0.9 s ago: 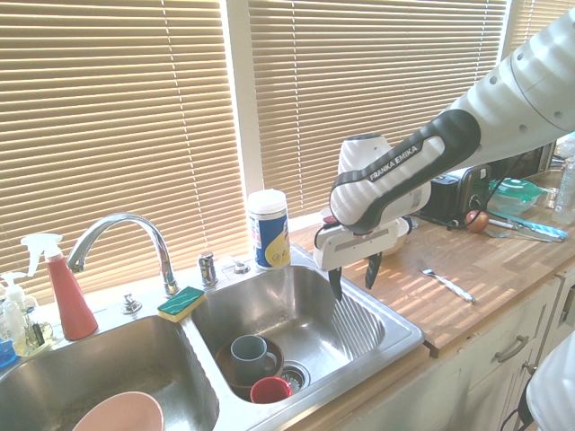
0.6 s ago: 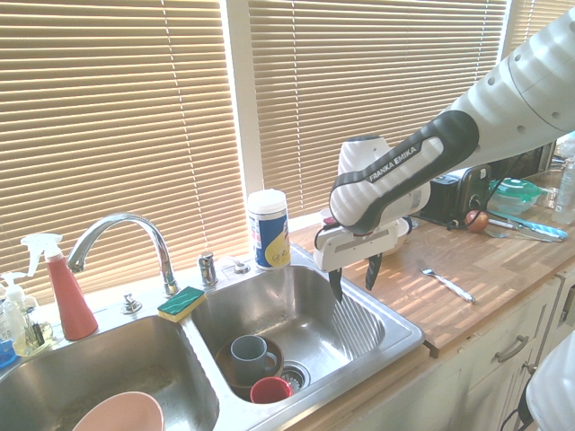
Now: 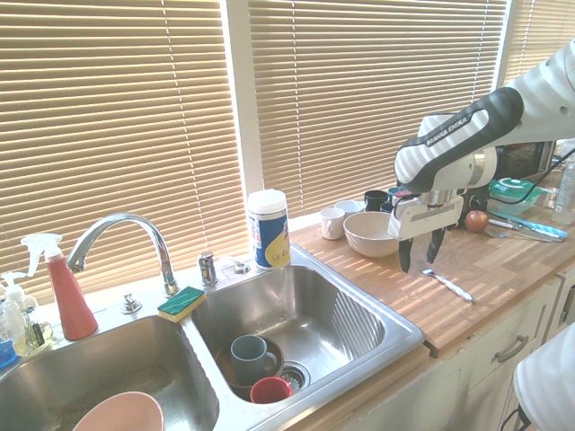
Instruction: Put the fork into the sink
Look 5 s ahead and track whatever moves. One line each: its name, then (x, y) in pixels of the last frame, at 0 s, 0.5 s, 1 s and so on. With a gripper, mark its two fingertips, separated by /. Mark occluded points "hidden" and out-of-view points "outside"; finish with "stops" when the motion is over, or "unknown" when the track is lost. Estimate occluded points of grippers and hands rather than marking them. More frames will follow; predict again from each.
fork with white handle: (449, 285) (449, 285) (449, 285) (449, 285) (449, 285) (450, 285) (459, 261) (378, 253) (318, 282) (299, 315) (297, 336)
robot gripper: (405, 272)/(429, 262) (433, 275)/(457, 265) (437, 289)/(460, 280) (441, 291)/(460, 284) (446, 292)/(459, 287) (452, 291)/(458, 287) (461, 267)/(468, 264) (383, 262)/(390, 258) (322, 290)/(329, 286) (301, 323)/(309, 319) (297, 347)/(310, 343)

